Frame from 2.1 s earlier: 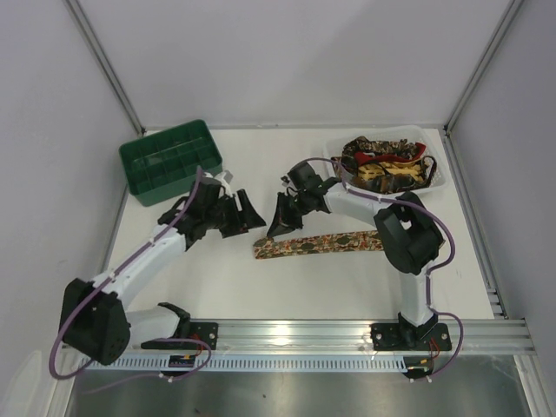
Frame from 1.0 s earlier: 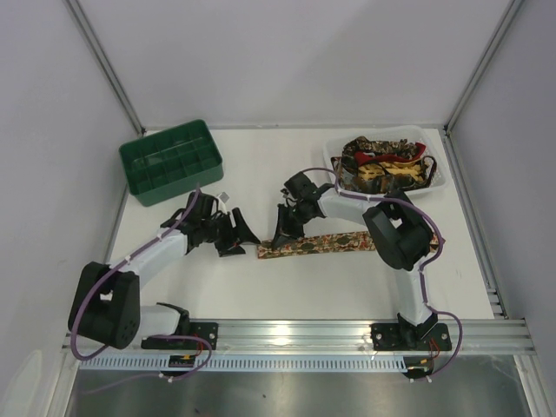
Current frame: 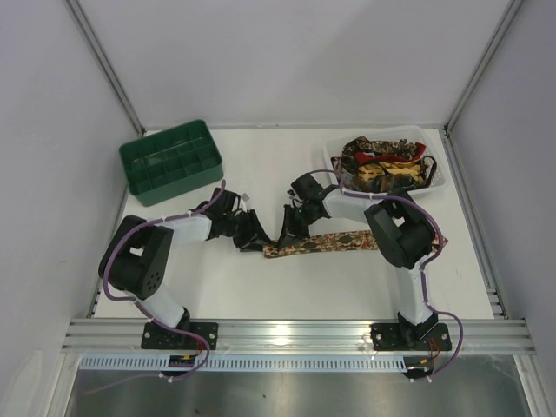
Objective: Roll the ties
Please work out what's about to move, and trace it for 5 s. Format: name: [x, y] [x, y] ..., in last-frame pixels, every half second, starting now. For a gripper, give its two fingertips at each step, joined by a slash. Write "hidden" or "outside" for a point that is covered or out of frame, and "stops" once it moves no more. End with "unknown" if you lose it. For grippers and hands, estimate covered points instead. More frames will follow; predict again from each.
robot's left gripper: [265, 249]/[272, 244] [268, 246]/[268, 246] [266, 247]/[266, 247] [266, 245]/[266, 245] [272, 242]/[272, 242] [280, 242]/[280, 242] [284, 241]/[284, 241] [291, 244]/[291, 244] [291, 244]/[300, 241] [290, 242]/[301, 238] [283, 230]/[296, 227]
robot's right gripper: [279, 247]/[279, 247] [280, 245]/[280, 245] [281, 245]/[281, 245] [279, 247]/[279, 247] [273, 247]/[273, 247] [280, 249]/[280, 249] [288, 245]/[288, 245] [299, 248]/[299, 248] [304, 242]/[304, 242] [304, 239]/[304, 239] [295, 238]/[295, 238]

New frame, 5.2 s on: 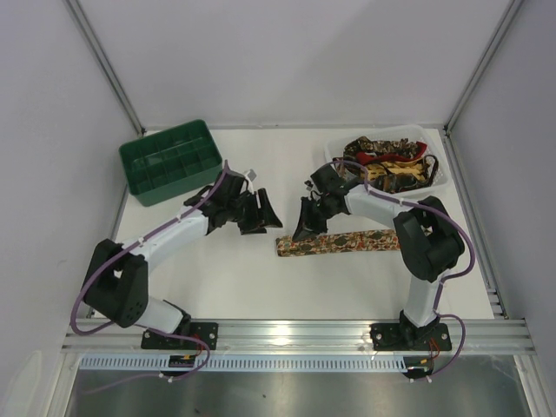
orange and green patterned tie: [355, 242] [356, 242] [357, 242] [357, 242] [353, 243] [344, 246] stops
robot's left gripper: [267, 231]/[281, 225] [267, 240]/[283, 233] [275, 252]/[291, 245] [281, 248]/[295, 240] [290, 246]/[290, 246] [271, 254]/[272, 254] [277, 247]/[279, 246] [283, 248]/[287, 247] [285, 250]/[302, 247] [283, 242]/[304, 238] [256, 246]/[275, 240]
robot's right gripper: [295, 240]/[295, 240] [298, 241]/[298, 241] [302, 242]/[302, 242] [303, 242]/[303, 242] [302, 244]/[302, 244] [284, 253]/[284, 253] [282, 252]/[282, 252] [289, 250]/[289, 250] [301, 238]/[301, 238] [299, 238]/[299, 238] [293, 240]/[293, 240]

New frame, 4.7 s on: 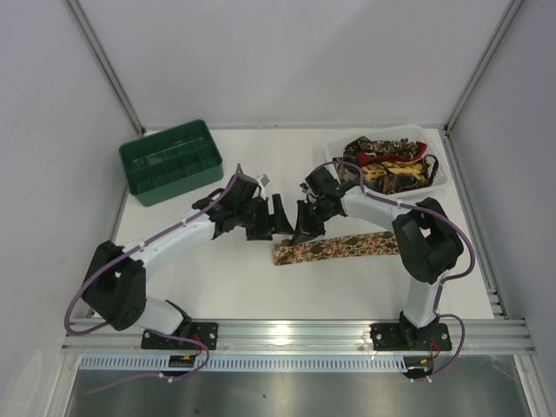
orange and green patterned tie: [347, 247] [347, 247] [347, 247] [347, 247] [348, 247] [348, 247] [342, 248] [334, 250] [331, 251] [336, 251] [341, 251]
robot's left gripper: [272, 237]/[293, 232] [251, 254]/[270, 247] [256, 262]/[273, 252] [265, 262]/[282, 251] [279, 251]/[293, 243] [284, 248]/[284, 248] [263, 248]/[263, 248] [269, 246]/[269, 246] [272, 247]/[280, 247] [282, 249]/[292, 248] [287, 248]/[300, 245]
robot's right gripper: [293, 243]/[293, 243] [290, 239]/[290, 239] [289, 246]/[289, 246] [298, 247]/[298, 247] [300, 249]/[300, 249] [299, 249]/[299, 249] [294, 253]/[294, 253] [284, 249]/[284, 249] [281, 252]/[281, 252] [291, 251]/[291, 251] [305, 245]/[305, 245]

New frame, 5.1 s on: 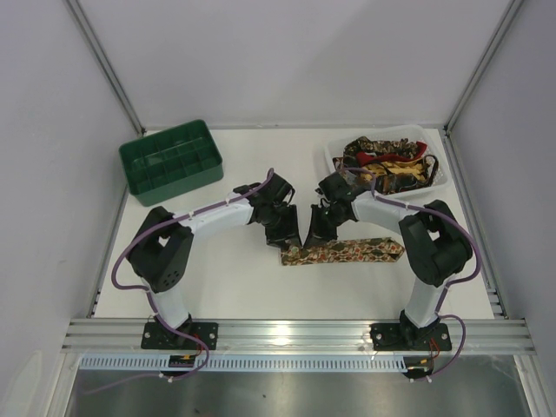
robot's left gripper: [287, 248]/[300, 245] [292, 248]/[306, 245] [303, 245]/[316, 241] [295, 236]/[311, 234] [257, 249]/[277, 243] [276, 255]/[295, 249] [287, 251]/[307, 242] [274, 237]/[299, 234] [283, 215]/[298, 237] [297, 234]/[307, 256] [302, 242]/[310, 263]
robot's right gripper: [306, 246]/[306, 246] [309, 245]/[309, 245] [316, 240]/[316, 240] [308, 240]/[308, 240] [302, 248]/[302, 248] [312, 248]/[312, 248] [315, 250]/[315, 250] [314, 250]/[314, 250] [311, 246]/[311, 246] stops

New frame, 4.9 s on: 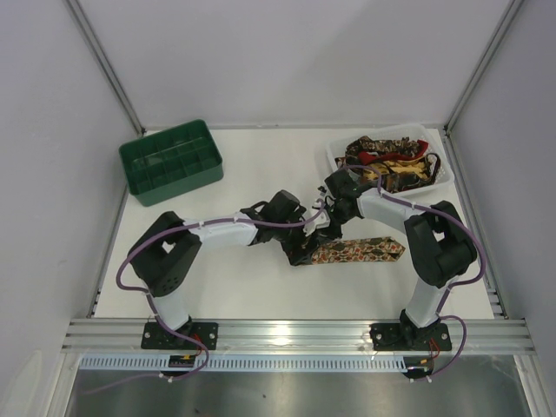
robot's left gripper: [302, 239]/[310, 261] [302, 248]/[306, 259] [303, 248]/[308, 262] [303, 254]/[307, 268] [306, 262]/[309, 278] [301, 249]/[310, 274] [289, 219]/[306, 242] [268, 244]/[288, 246] [275, 262]/[292, 252] [283, 270]/[300, 257] [290, 268]/[303, 255]
robot's right gripper: [309, 246]/[309, 246] [308, 245]/[308, 245] [321, 248]/[321, 248] [322, 258]/[322, 258] [325, 258]/[325, 258] [326, 257]/[326, 257] [325, 256]/[325, 256] [307, 242]/[312, 243] [308, 257]/[312, 257] stops

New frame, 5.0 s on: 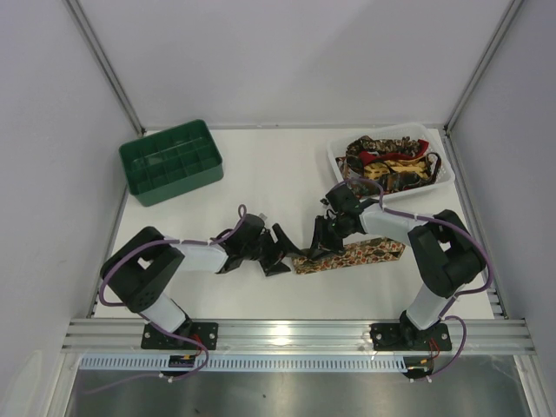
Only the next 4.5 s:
orange and green patterned tie: [349, 255] [349, 255] [336, 261] [325, 265] [326, 262] [333, 257] [340, 256] [347, 258] [342, 254] [340, 249]
robot's left gripper: [290, 268]/[303, 255] [301, 264]/[304, 261] [287, 261]/[288, 261] [275, 263]/[276, 263] [282, 263]/[287, 263] [292, 265]/[301, 264] [305, 260]/[314, 259] [308, 260]/[321, 259] [302, 265]/[319, 264] [308, 258]/[324, 257]
robot's right gripper: [309, 257]/[313, 258] [309, 257]/[313, 258] [301, 261]/[305, 263] [290, 260]/[291, 260] [289, 260]/[289, 260] [296, 261]/[296, 261] [319, 246]/[319, 246] [322, 263]/[322, 263] [312, 262]/[312, 262] [317, 252]/[317, 252]

